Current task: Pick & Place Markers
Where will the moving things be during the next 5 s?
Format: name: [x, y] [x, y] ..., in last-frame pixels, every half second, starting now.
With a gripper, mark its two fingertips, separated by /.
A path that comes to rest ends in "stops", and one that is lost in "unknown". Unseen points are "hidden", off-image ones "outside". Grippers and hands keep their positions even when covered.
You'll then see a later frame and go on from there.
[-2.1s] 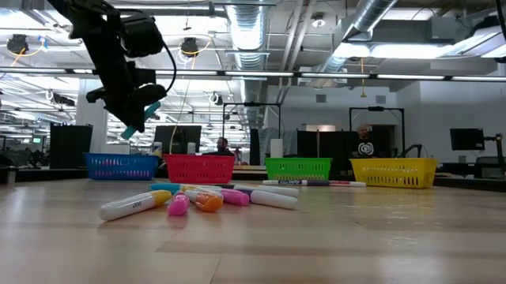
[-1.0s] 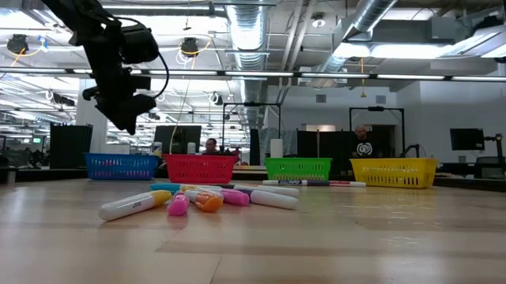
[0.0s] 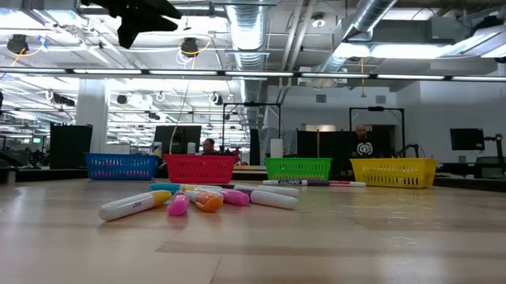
robot's left gripper: [178, 27]/[180, 17] [178, 19]/[179, 7] [177, 15]/[178, 2] [179, 11]/outside [187, 27]/[188, 15] [190, 35]/[192, 23] stops
robot's right gripper: outside outside outside/[464, 8] outside outside outside outside outside outside outside outside

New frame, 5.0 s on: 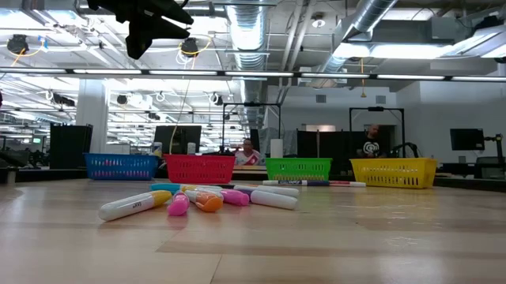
green Expo marker: hidden hidden hidden [454, 202] [439, 200] [427, 198] [421, 197] [413, 193] [391, 169] [338, 120] [268, 78]
robot's left gripper: [190, 35]/[192, 23] [189, 30]/[190, 17] [183, 18]/[181, 1] [179, 17]/[176, 1] [181, 21]/[179, 6] [181, 22]/[179, 6] [181, 22]/[179, 6] [181, 22]/[179, 7] [181, 22]/[179, 7] outside outside
robot's right gripper: outside outside outside [376, 145]/[375, 145] [375, 117]/[374, 117] [439, 159]/[410, 164] [422, 206]/[401, 200] [410, 210]/[408, 209] [391, 173]/[389, 173] [319, 120]/[318, 120] [257, 75]/[258, 76]

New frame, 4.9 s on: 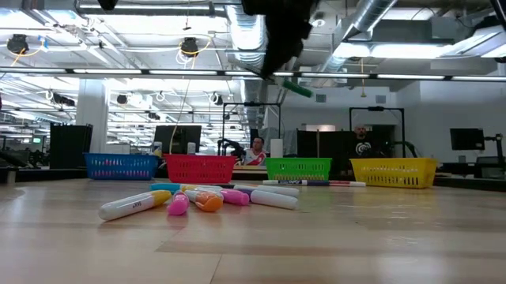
green Expo marker: [271, 79] [245, 73] [234, 64] [221, 49] [214, 40] [212, 36] [210, 34] [207, 40] [190, 163] [222, 182] [222, 182]
robot's left gripper: outside outside outside [190, 8]/[192, 0] [199, 26]/[201, 16] [212, 17]/[214, 7] [216, 15]/[217, 12] [215, 11]/[215, 9] [215, 10]/[215, 10] [209, 20]/[209, 20] [199, 56]/[200, 54]
robot's right gripper: [264, 79]/[264, 79] [239, 72]/[239, 72] [232, 64]/[232, 65] [217, 45]/[217, 46] [207, 31]/[207, 32] [207, 31]/[207, 32] [206, 30]/[207, 31] [202, 22]/[203, 25] [205, 30]/[210, 36] [235, 69]/[239, 74] [248, 107]/[248, 112]

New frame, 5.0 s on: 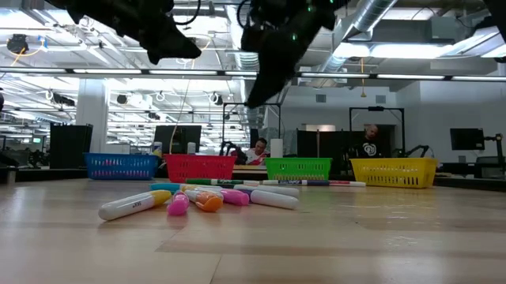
green Expo marker: [222, 182] [222, 182] [222, 182] [222, 176] [221, 167] [220, 126] [223, 82] [224, 53] [223, 30] [222, 13] [221, 11]
robot's left gripper: [199, 56]/[200, 54] [200, 53]/[200, 49] [202, 56]/[202, 51] [202, 57]/[202, 52] [202, 57]/[202, 52] [197, 48]/[197, 43] [188, 28]/[187, 19] [188, 29]/[187, 21] [190, 17]/[190, 7] [192, 3]/outside [209, 11]/outside
robot's right gripper: [250, 103]/[250, 109] [233, 136]/[237, 139] [224, 185]/[230, 183] [231, 194]/[232, 193] [229, 180]/[230, 180] [224, 130]/[225, 130] [226, 84]/[227, 84] [229, 56]/[229, 57] [228, 36]/[228, 37] [223, 14]/[223, 15] [222, 14]/[223, 15]

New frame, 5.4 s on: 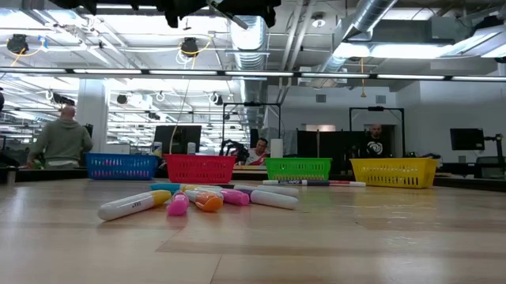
green Expo marker: [221, 10] [219, 7] [218, 5] [218, 5] [218, 5] [218, 5] [218, 8] [216, 14] [206, 44] [195, 106] hidden
robot's left gripper: outside outside outside outside outside outside outside [217, 1]/outside [211, 38]/[212, 36] [206, 105]/[208, 104] [210, 112]/[210, 112]
robot's right gripper: [220, 10]/[221, 11] [219, 8]/[220, 9] [217, 4]/[218, 5] [217, 3]/[218, 5] [217, 3]/[218, 6] [217, 2]/[218, 6] [217, 3]/[218, 6] [219, 7]/[224, 17] [234, 28]/[240, 35] [254, 59]/[259, 64] [265, 69]/[269, 73]

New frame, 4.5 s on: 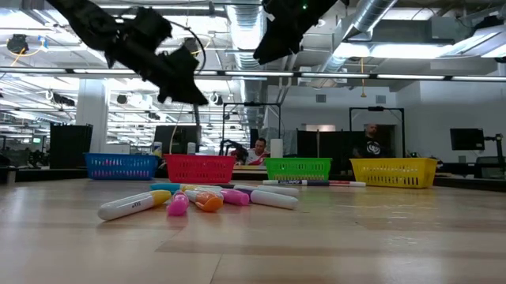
robot's left gripper: [206, 105]/[208, 104] [210, 112]/[210, 112] [209, 78]/[211, 76] [204, 10]/[203, 5] outside outside [192, 1]/outside [196, 21]/[196, 17] [191, 27]/[191, 23] stops
robot's right gripper: [254, 59]/[259, 64] [265, 69]/[269, 73] [275, 85]/[278, 91] [258, 89]/[262, 97] [255, 91]/[263, 102] [281, 115]/[285, 114] [298, 141]/[295, 140] [288, 169]/[284, 166] [281, 182]/[278, 178] [285, 187]/[282, 183] [288, 190]/[285, 188]

